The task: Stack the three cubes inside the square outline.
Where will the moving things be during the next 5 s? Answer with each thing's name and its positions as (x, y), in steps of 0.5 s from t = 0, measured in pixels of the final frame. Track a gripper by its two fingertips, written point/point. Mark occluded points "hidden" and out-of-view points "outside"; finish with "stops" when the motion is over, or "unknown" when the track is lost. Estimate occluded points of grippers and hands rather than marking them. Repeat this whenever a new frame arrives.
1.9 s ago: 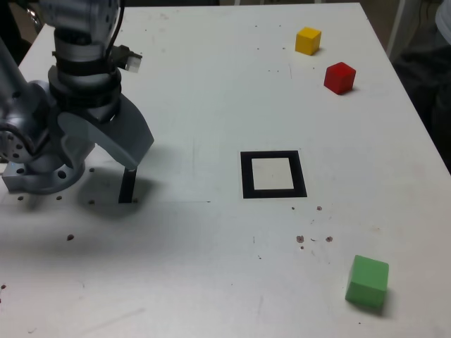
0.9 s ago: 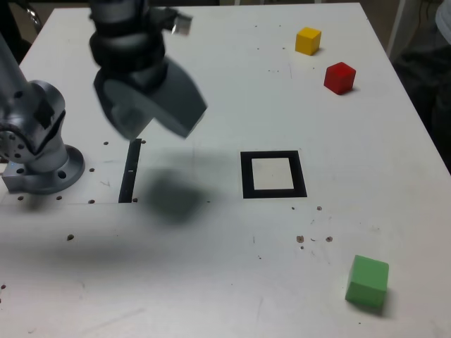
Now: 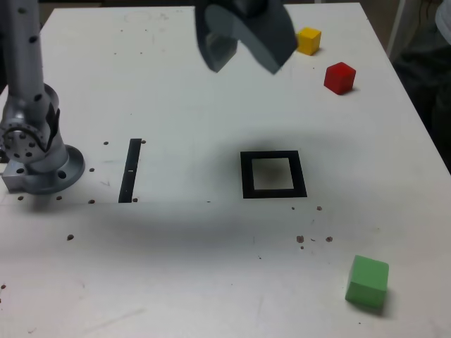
red cube: (340, 78) (340, 78) (340, 78) (339, 78) (338, 78) (337, 78) (335, 77) (337, 66) (312, 79) (278, 109) (245, 140)
gripper: (283, 90)/(226, 65) (320, 72)/(267, 49) (369, 67)/(317, 49) (364, 93)/(318, 73) (353, 101)/(321, 85) (351, 95)/(329, 86) (340, 89)/(330, 85) (340, 77)/(333, 74) (313, 90)/(306, 87) (286, 109)/(277, 109) (241, 153)/(233, 151)

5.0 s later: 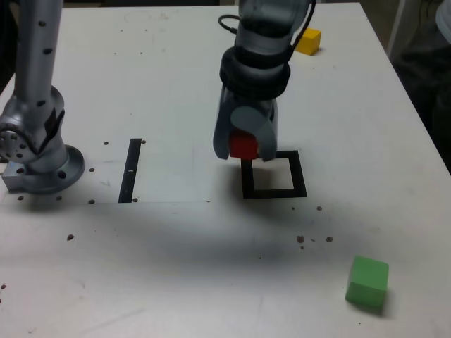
red cube: (245, 140) (256, 148) (267, 156) (275, 161) stops
gripper: (241, 153)/(233, 151) (259, 164)/(250, 163) (274, 176)/(258, 174) (309, 177)/(261, 169) (313, 169)/(254, 159) (324, 108)/(265, 96) (329, 70)/(278, 52) (336, 28)/(289, 13) (329, 42)/(287, 28) (335, 53)/(298, 41) (317, 52)/(297, 46)

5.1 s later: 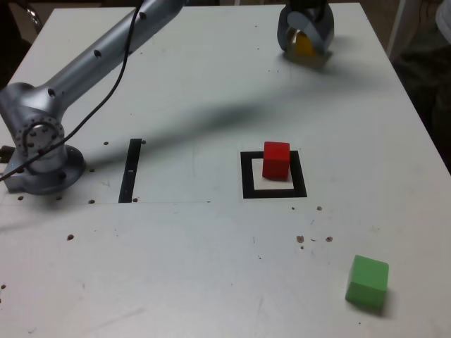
yellow cube: (307, 42) (308, 42) (310, 34) (315, 23) (319, 44) (268, 91) (244, 132) (263, 140) (278, 140) (272, 144) (273, 144)
gripper: (310, 51)/(298, 46) (308, 50)/(305, 49) (304, 51)/(301, 50) (311, 29)/(308, 29) (312, 56)/(307, 55) (274, 94)/(269, 95) (230, 152)/(225, 152) (256, 155)/(252, 155) (282, 156)/(269, 155) (307, 166)/(257, 157) (313, 166)/(250, 153)

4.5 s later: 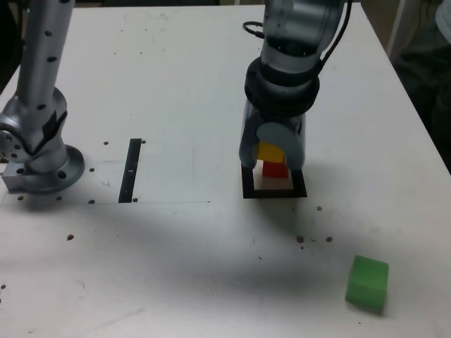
green cube: (367, 282) (367, 282) (367, 282) (367, 282) (367, 282) (369, 284) (375, 292) (367, 282) (359, 243) (332, 199) (300, 153)
gripper: (307, 166)/(257, 157) (313, 166)/(250, 153) (329, 173)/(255, 151) (384, 281)/(297, 244) (411, 329)/(328, 283) (410, 317)/(347, 282) (387, 320)/(359, 305) (361, 303)/(355, 299) (357, 274)/(350, 270) (305, 154)/(299, 152) (266, 104)/(260, 102)

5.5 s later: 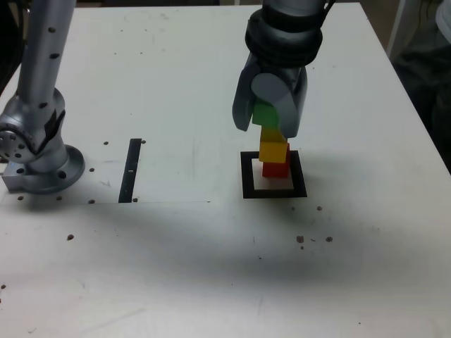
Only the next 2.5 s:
green cube: (268, 108) (272, 116) (273, 120) stops
gripper: (261, 125)/(255, 123) (267, 136)/(260, 134) (289, 147)/(258, 138) (321, 148)/(255, 130) (312, 120)/(242, 105) (221, 116)/(153, 102)

